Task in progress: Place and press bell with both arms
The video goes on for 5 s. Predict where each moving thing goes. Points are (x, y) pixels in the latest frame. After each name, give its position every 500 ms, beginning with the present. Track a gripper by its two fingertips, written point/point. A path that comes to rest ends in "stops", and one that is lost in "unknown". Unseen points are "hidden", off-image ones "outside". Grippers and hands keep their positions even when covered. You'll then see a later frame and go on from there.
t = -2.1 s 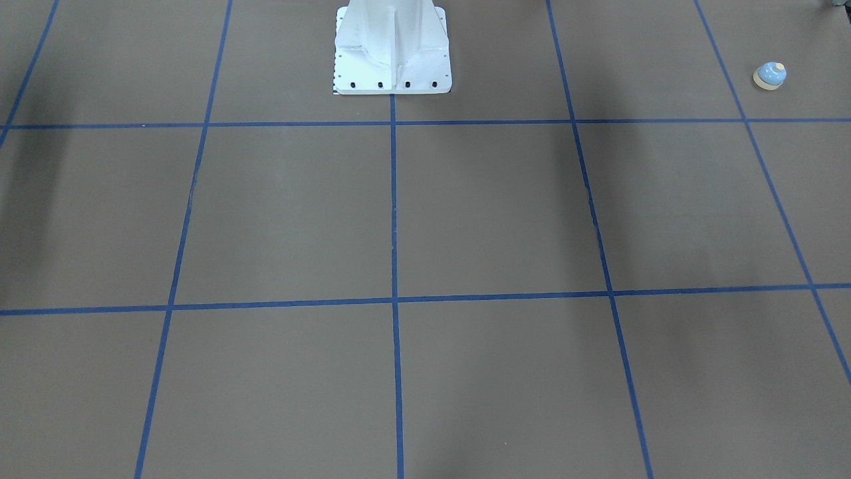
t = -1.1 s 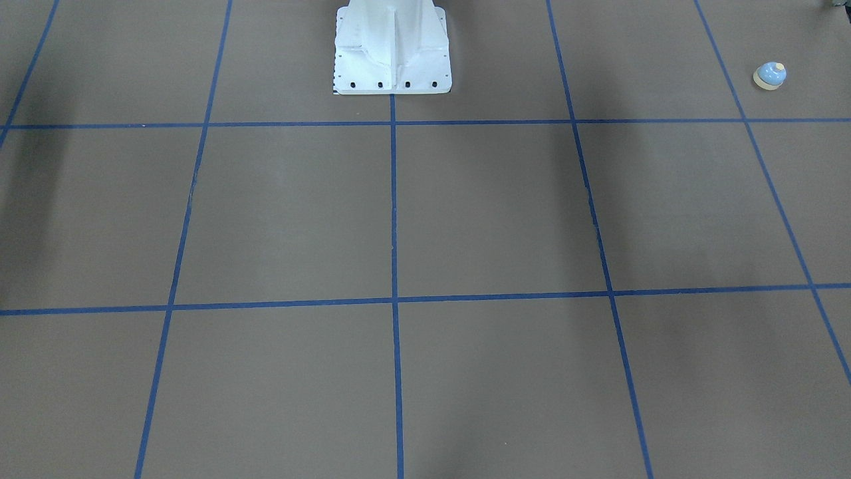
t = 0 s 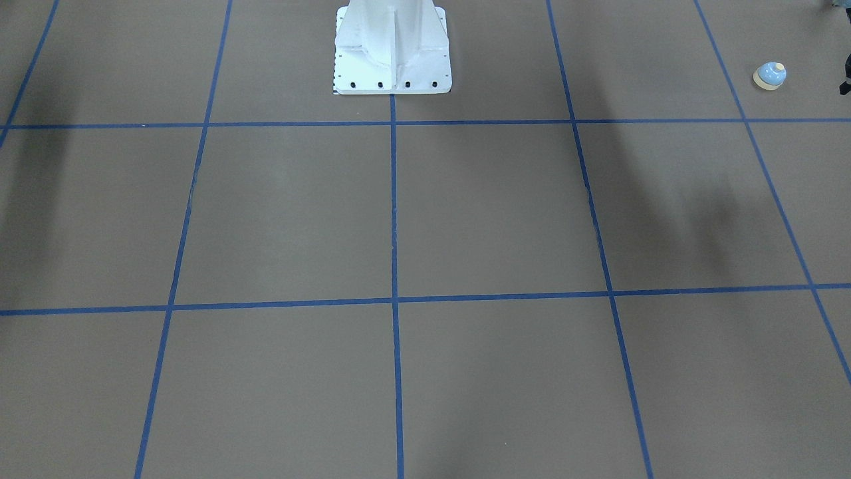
light blue bell: (770, 76) (770, 76) (770, 76) (770, 76) (770, 76) (770, 76) (770, 76) (770, 76) (770, 76) (755, 75) (721, 82)
robot's left gripper: outside/(844, 93) outside/(817, 69) (821, 77)/(781, 71) (809, 86)/(771, 78) (799, 87)/(763, 78) (795, 84)/(759, 74) (792, 81)/(757, 72) (792, 80)/(756, 71) (787, 78)/(754, 70) (778, 78)/(753, 71) (737, 76)/(713, 67)

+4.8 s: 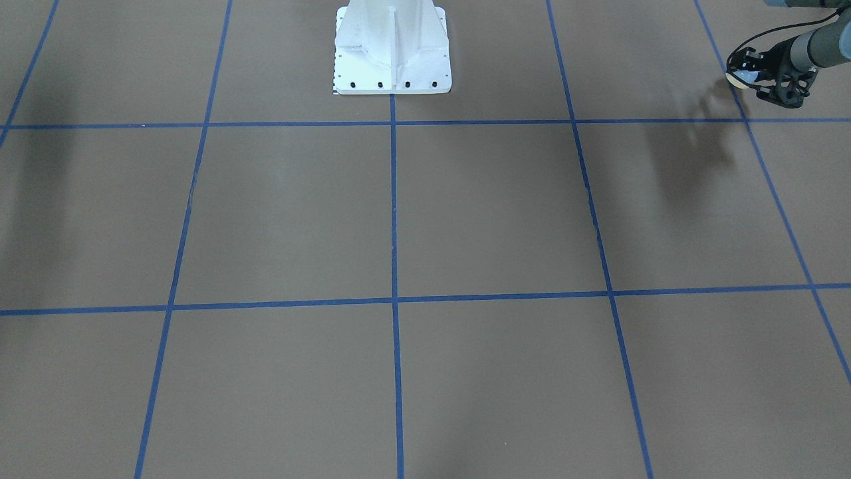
light blue bell: (742, 75) (688, 95) (597, 132) (513, 166) hidden hidden hidden hidden hidden hidden (384, 230)
robot's left gripper: (754, 77)/(730, 69) (704, 88)/(678, 79) (625, 135)/(594, 128) (503, 176)/(468, 173) (423, 213)/(389, 215) (405, 219)/(373, 222) (404, 221)/(372, 223) (408, 223)/(369, 225) (436, 230)/(388, 233) (538, 205)/(489, 205) (649, 191)/(599, 187)
robot's right gripper: outside outside outside outside outside outside outside outside outside (123, 226)/(74, 234) (271, 213)/(267, 213)

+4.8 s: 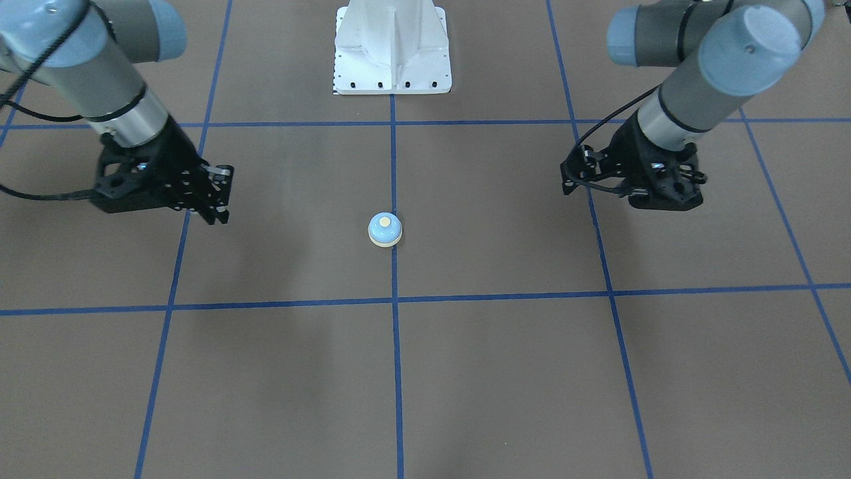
robot's left gripper: (612, 194)/(562, 191) (700, 191)/(649, 186) (729, 190)/(677, 185) (731, 187)/(679, 183) (733, 187)/(681, 183) (735, 188)/(682, 184) (737, 187)/(685, 183) (769, 183)/(715, 176) outside/(795, 169) outside outside
robot's right gripper: (228, 220)/(207, 222) (338, 209)/(338, 209) (380, 208)/(380, 208) (388, 219)/(388, 219) (385, 224)/(385, 224) (388, 229)/(388, 229) (317, 233)/(317, 233) (151, 240)/(151, 240) outside outside outside

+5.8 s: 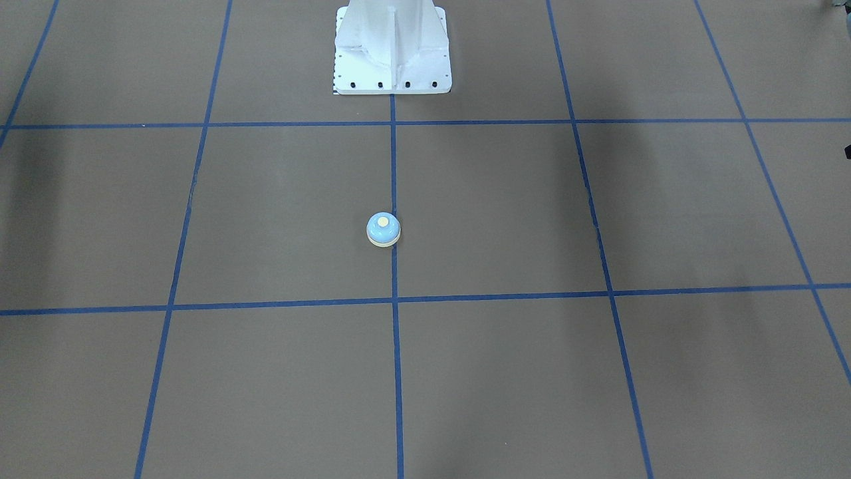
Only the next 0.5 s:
robot's left gripper: outside/(849, 155) outside

